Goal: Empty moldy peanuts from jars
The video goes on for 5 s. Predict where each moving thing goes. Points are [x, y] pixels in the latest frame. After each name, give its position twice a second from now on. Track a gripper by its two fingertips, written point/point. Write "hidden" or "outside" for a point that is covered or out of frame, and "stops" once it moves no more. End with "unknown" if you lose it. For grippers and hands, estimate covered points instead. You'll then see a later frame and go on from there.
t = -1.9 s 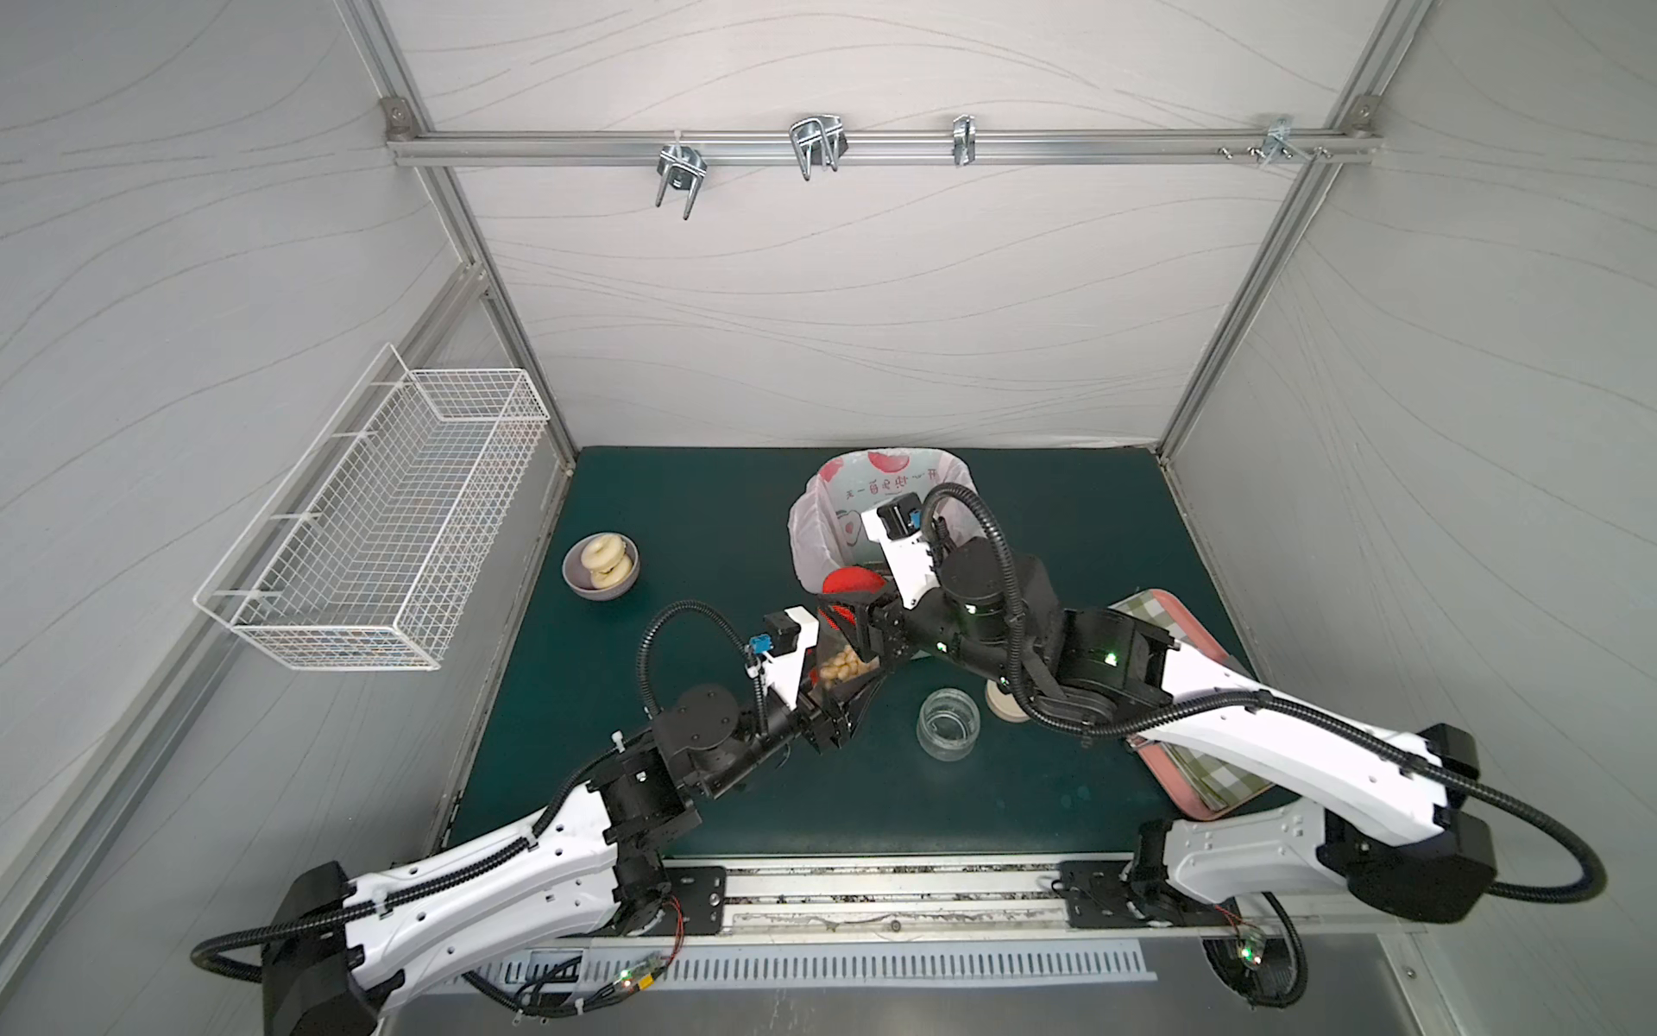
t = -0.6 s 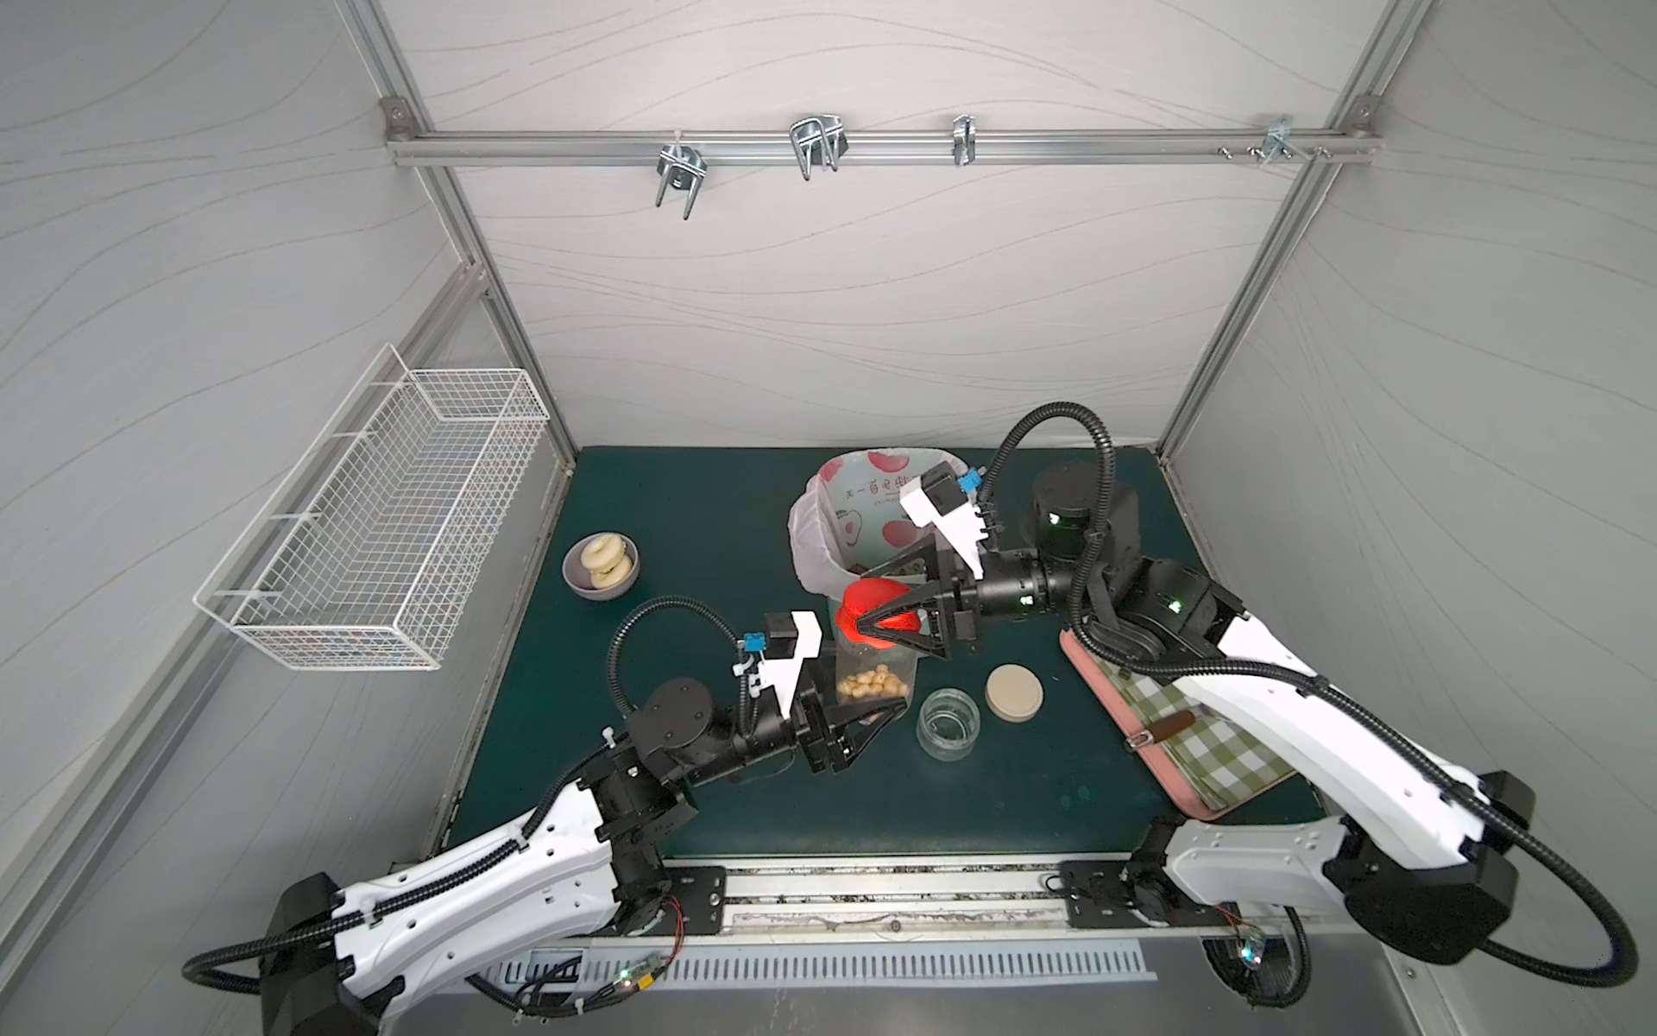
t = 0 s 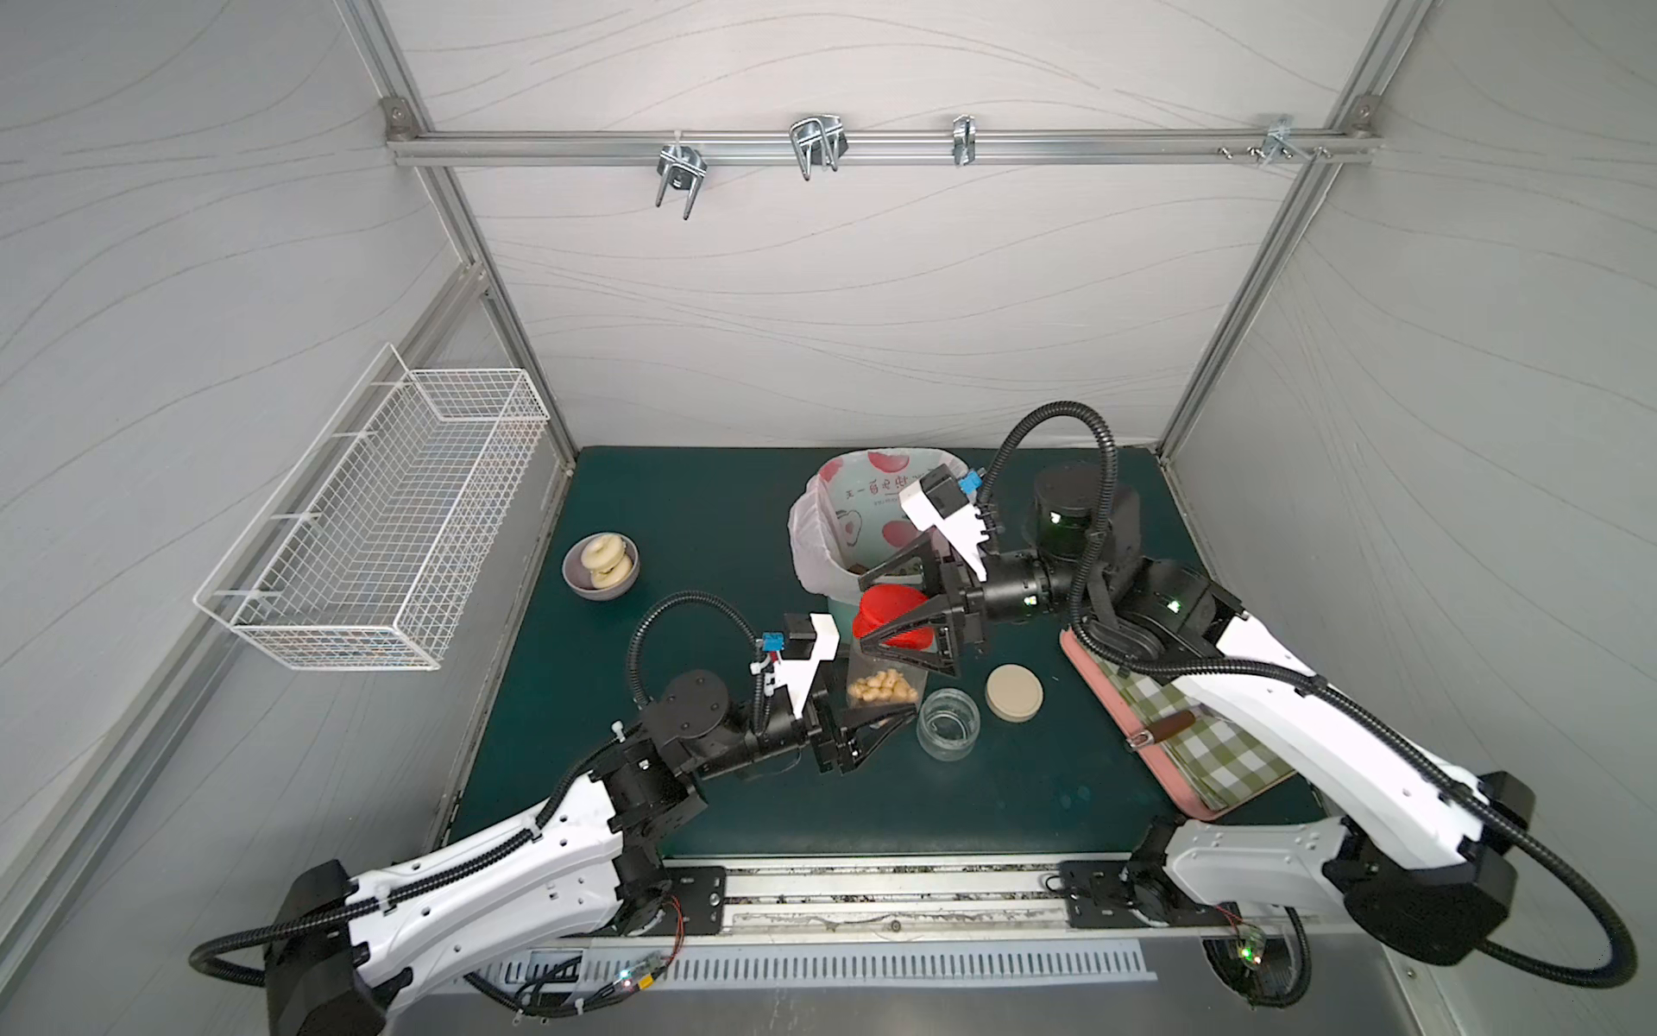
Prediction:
clear plastic peanut jar: [888, 658] [881, 658] [849, 642] [828, 632] [817, 629] [814, 629] [813, 631] [822, 641] [835, 648] [848, 656] [856, 662]
red jar lid: [893, 616] [888, 617] [849, 601] [830, 589] [819, 585] [816, 585] [812, 587] [819, 597] [835, 606] [849, 614] [861, 620]
left gripper: [867, 671]/[916, 710] [863, 669]/[913, 706] [831, 655]/[883, 681] [810, 646]/[863, 665] [797, 645]/[851, 660] [795, 645]/[847, 660] [795, 645]/[848, 660] [806, 649]/[858, 671] [822, 656]/[873, 685] [834, 663]/[885, 694] [840, 667]/[889, 700]
right gripper: [857, 642]/[860, 575] [867, 633]/[886, 573] [919, 601]/[968, 554] [866, 597]/[924, 562] [812, 593]/[875, 565] [790, 593]/[855, 565] [783, 593]/[842, 567] [793, 602]/[839, 567] [817, 613]/[843, 571] [837, 629]/[847, 575] [848, 643]/[858, 580]

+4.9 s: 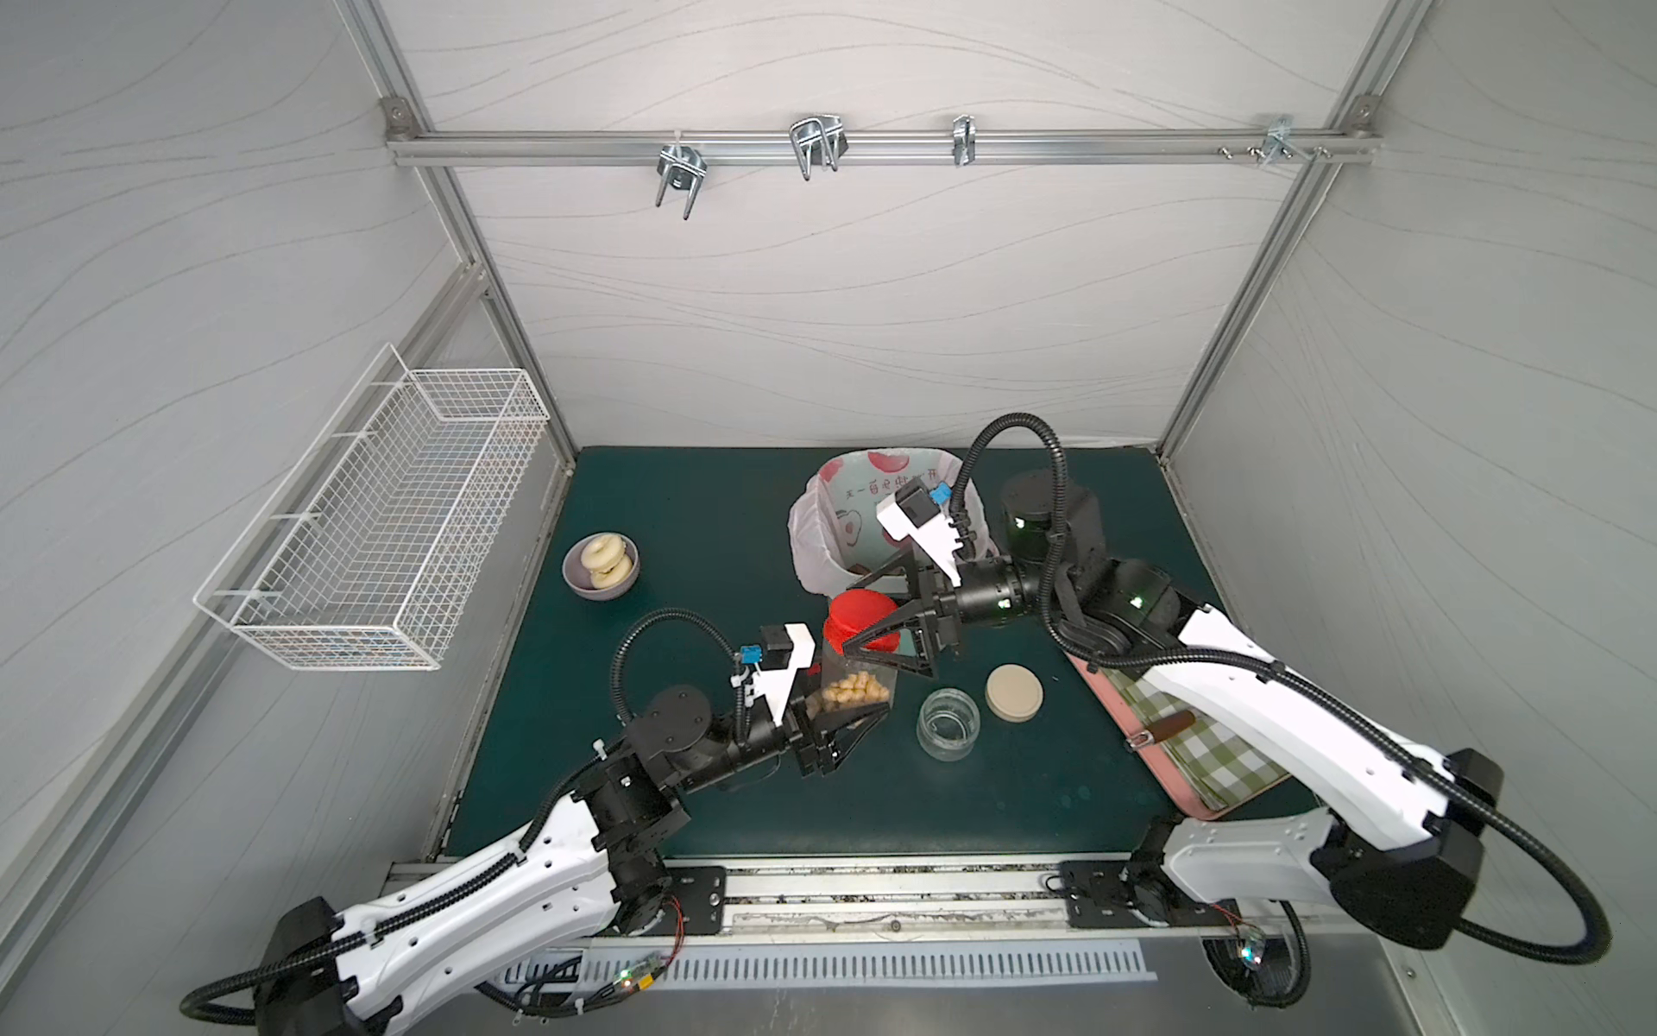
clear plastic peanut jar: [857, 663] [849, 653] [836, 645] [832, 641] [828, 640] [826, 637] [823, 645] [836, 653] [848, 662] stops
red jar lid: [862, 622] [852, 611] [844, 601] [835, 597] [831, 596] [828, 593] [826, 598] [836, 611] [851, 618] [865, 618] [887, 596]
left gripper: [841, 668]/[891, 702] [831, 660]/[880, 689] [821, 653]/[873, 676] [816, 648]/[868, 672] [813, 647]/[865, 671] [810, 647]/[862, 668] [810, 650]/[862, 673] [823, 660]/[873, 689] [835, 669]/[881, 705] stops
right gripper: [844, 647]/[849, 583] [870, 614]/[914, 562] [847, 585]/[916, 552] [814, 590]/[882, 562] [795, 598]/[860, 570] [800, 598]/[854, 575] [800, 603]/[849, 575] [813, 611]/[852, 575] [832, 621]/[850, 577] [849, 622]/[855, 574] [867, 595]/[882, 556]

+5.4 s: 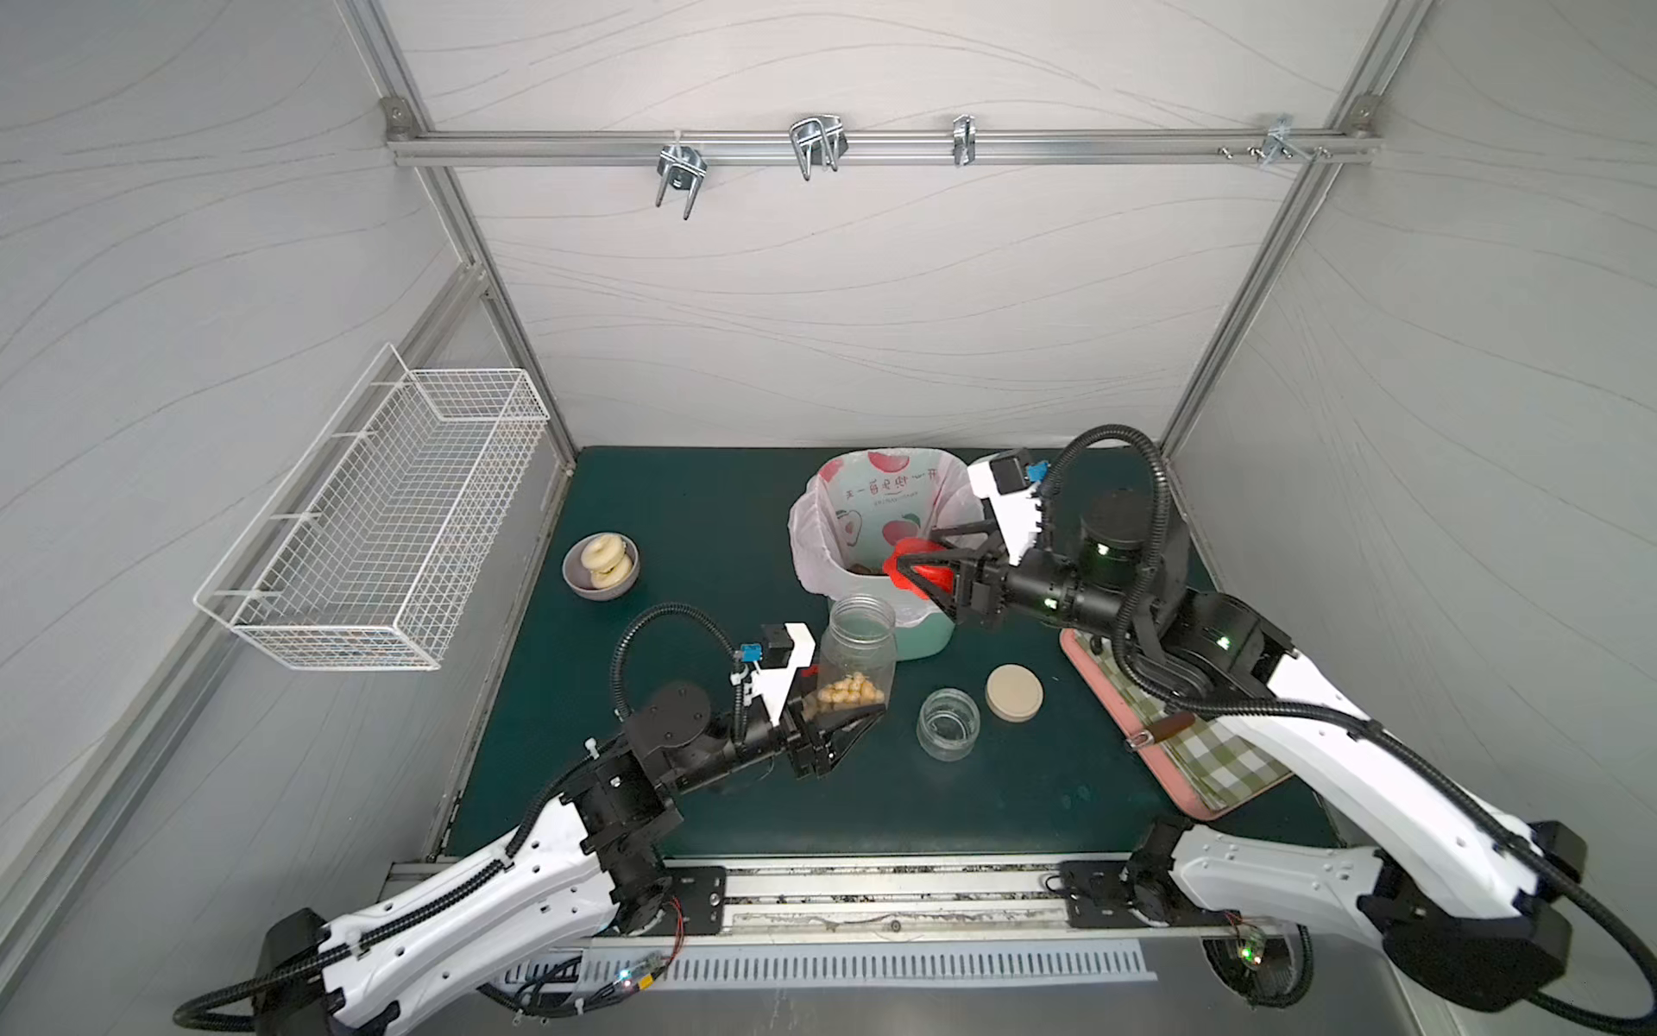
clear plastic peanut jar: [857, 655] [831, 640] [818, 639] stops
red jar lid: [922, 567] [1025, 603] [1036, 618] [1046, 632] [1035, 629] [1018, 623] stops
left gripper: [839, 666]/[886, 704] [816, 655]/[867, 684] [801, 656]/[853, 683] stops
right gripper: [898, 562]/[932, 534] [999, 596]/[1049, 580] [1011, 617]/[1054, 599] [1023, 638]/[1060, 618] [1014, 635]/[1050, 617] [1000, 626]/[1036, 612] [992, 622]/[1032, 608] [984, 619]/[1036, 605] [977, 616]/[1038, 598] [981, 603]/[1036, 594] [1008, 649]/[1009, 618]

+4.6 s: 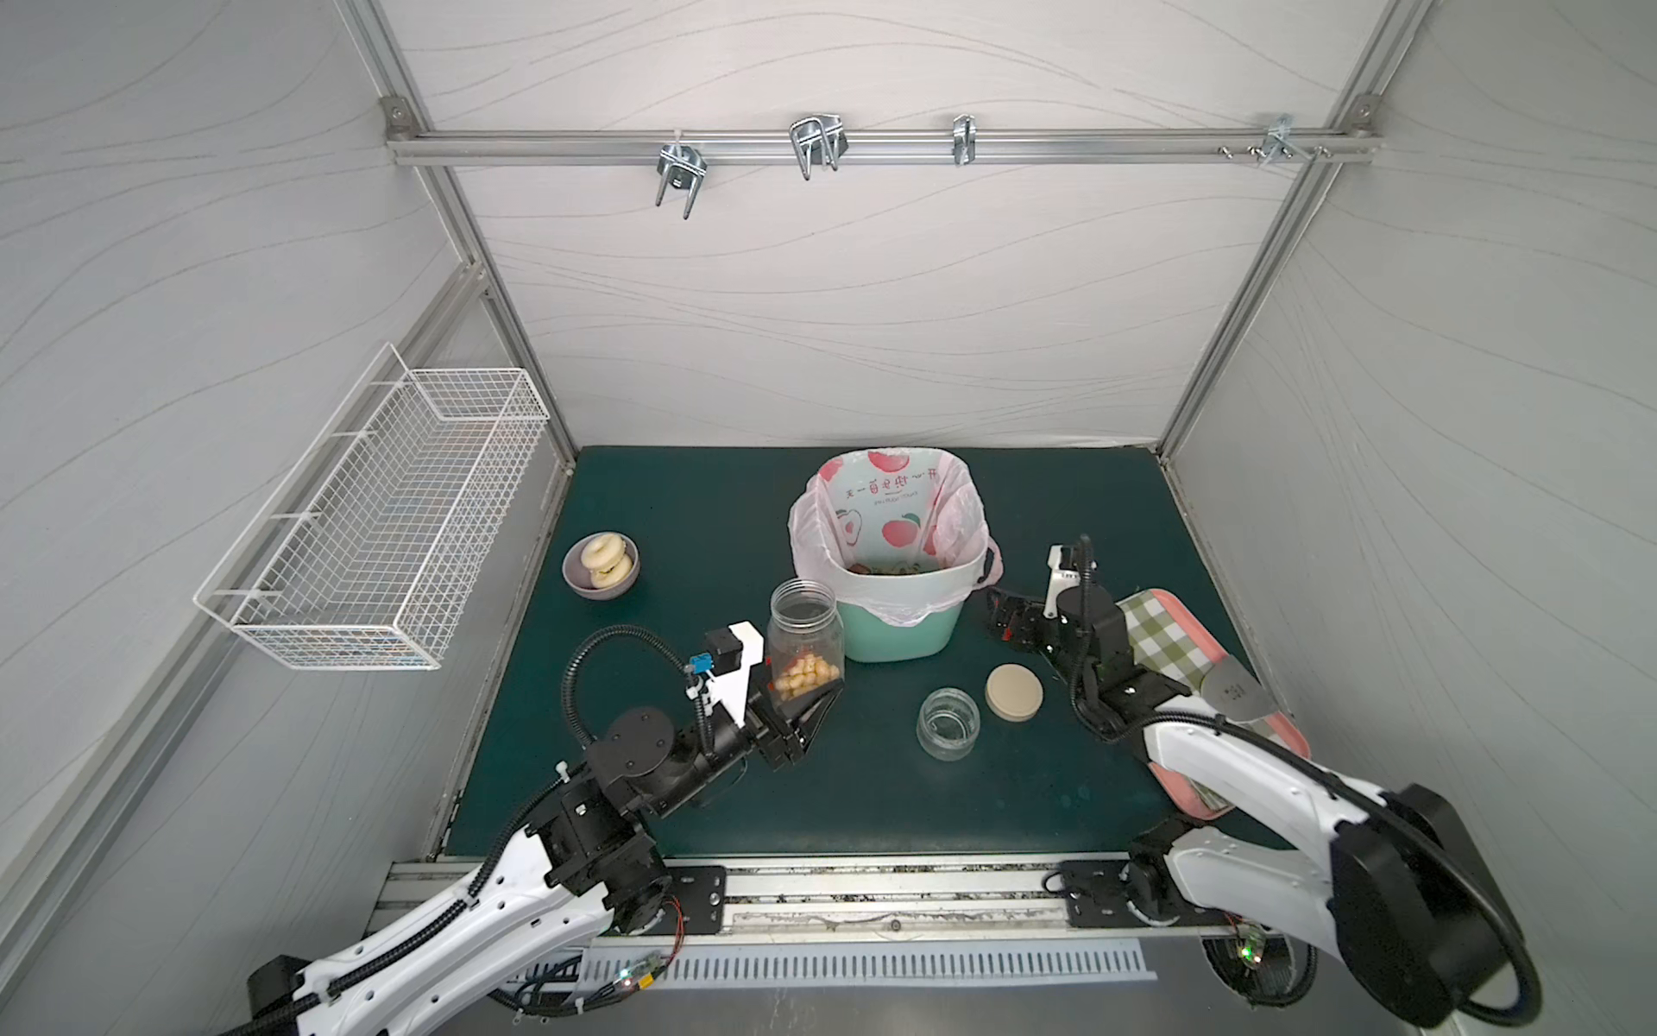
clear plastic peanut jar: [805, 640] [813, 647] [834, 650] [847, 656] [851, 659] [852, 660] [853, 661] [854, 663] [907, 642] [964, 591] [979, 536]
left gripper: [790, 658]/[841, 684] [798, 663]/[849, 689] [818, 663]/[867, 697] [835, 666]/[881, 706] [839, 670]/[884, 712] [841, 671]/[886, 715] [840, 667]/[887, 717] [836, 658]/[883, 723] [830, 649]/[873, 722] [815, 645]/[854, 715] [799, 639]/[846, 703]
right gripper: [981, 601]/[1036, 593] [1015, 660]/[1002, 624] [958, 655]/[981, 616] [905, 668]/[913, 607] [862, 677]/[882, 601] [826, 683]/[854, 611] [811, 684]/[834, 631] [813, 679]/[834, 635] [862, 641]/[898, 611] [915, 581]/[968, 565] [930, 530]/[977, 521]

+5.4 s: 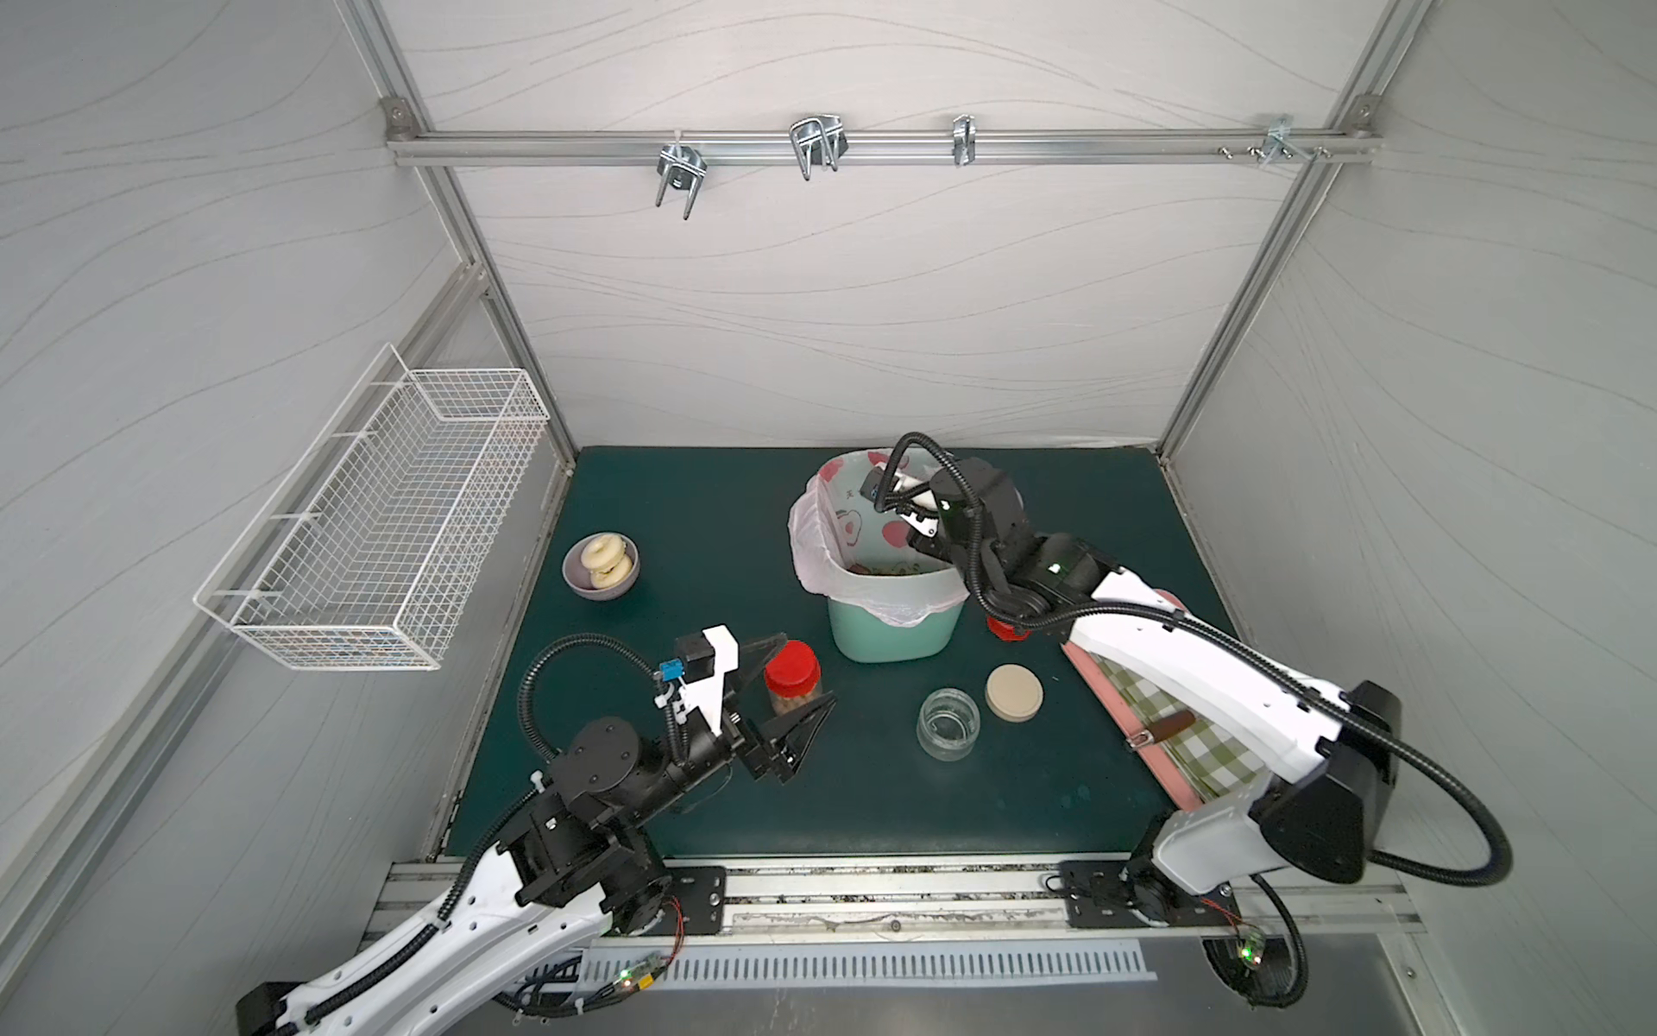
clear plastic peanut jar: [971, 505] [958, 490] [951, 483] [952, 482] [953, 479] [952, 480] [951, 481] [950, 482] [1012, 487] [1049, 502] [1034, 499]
right gripper: [942, 505]/[968, 482] [938, 509]/[945, 462] [937, 508]/[934, 456] [937, 508]/[932, 454] [937, 508]/[931, 454] [937, 509]/[928, 456] [937, 510]/[925, 458] [937, 510]/[927, 456] [986, 505]/[999, 453] [1004, 513]/[1041, 477] [993, 512]/[1025, 473]

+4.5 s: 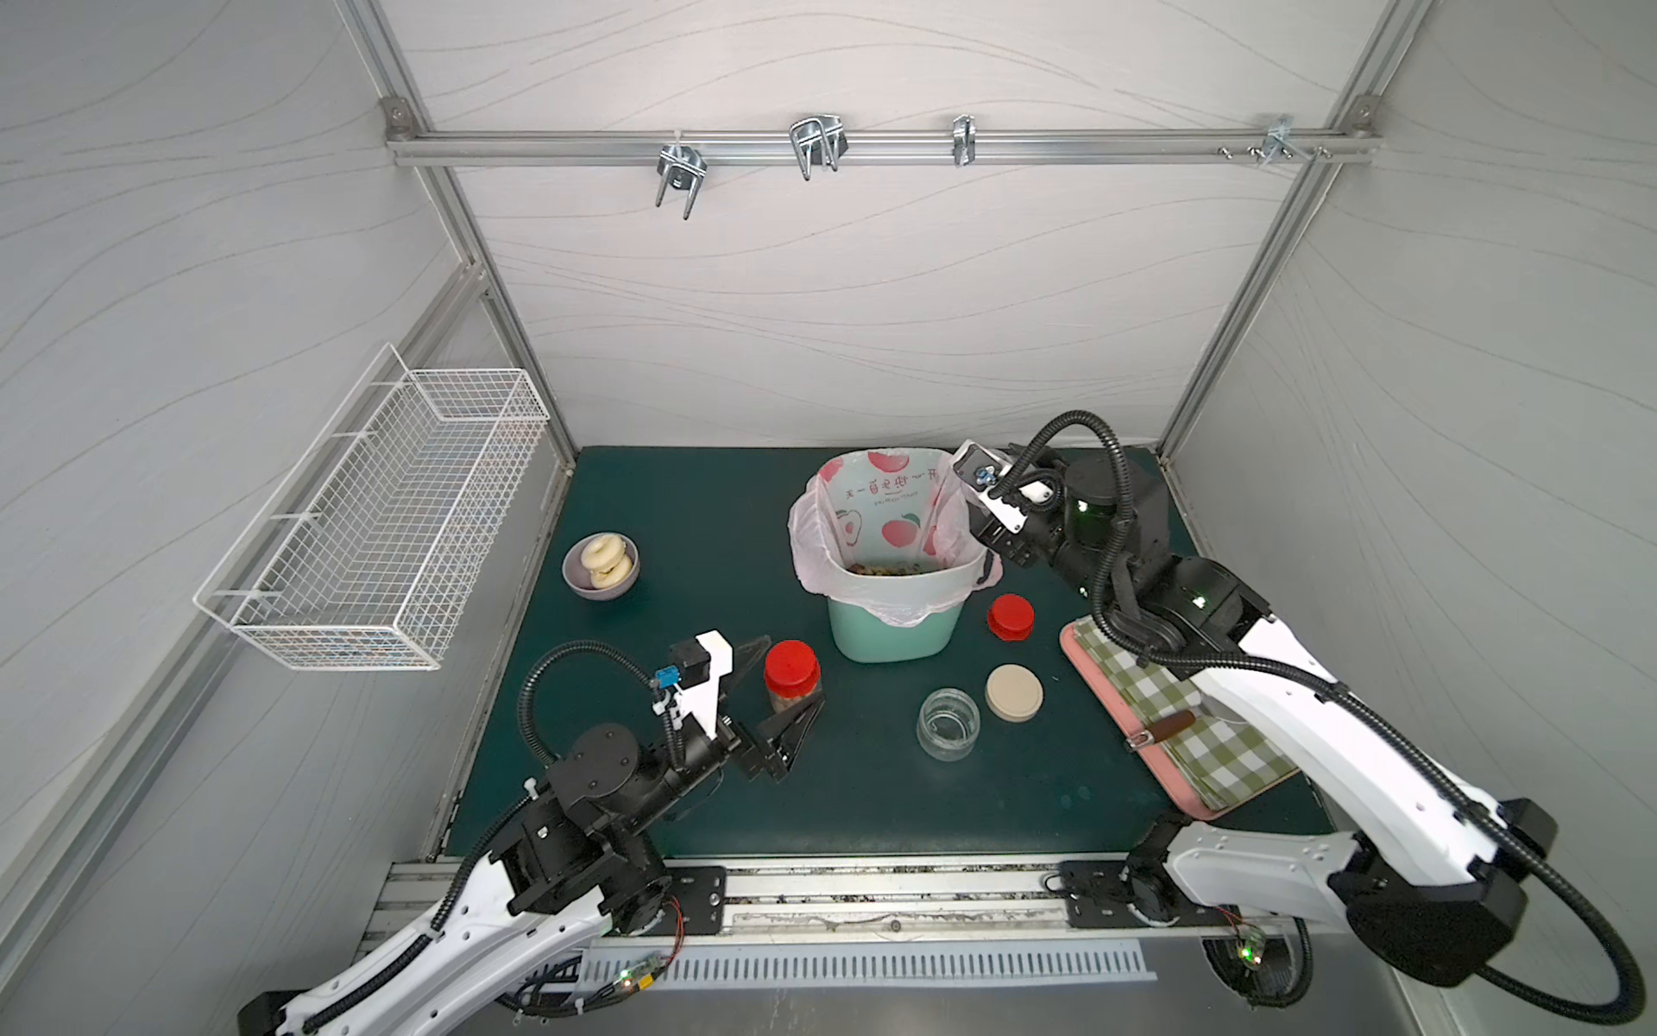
clear plastic peanut jar: [1049, 502] [1034, 499] [1019, 496] [981, 495] [975, 486] stops
right gripper: [1004, 513]/[1041, 477] [993, 512]/[1025, 473] [981, 511]/[1009, 469] [955, 513]/[971, 466] [953, 508]/[958, 457] [950, 502]/[945, 448] stops

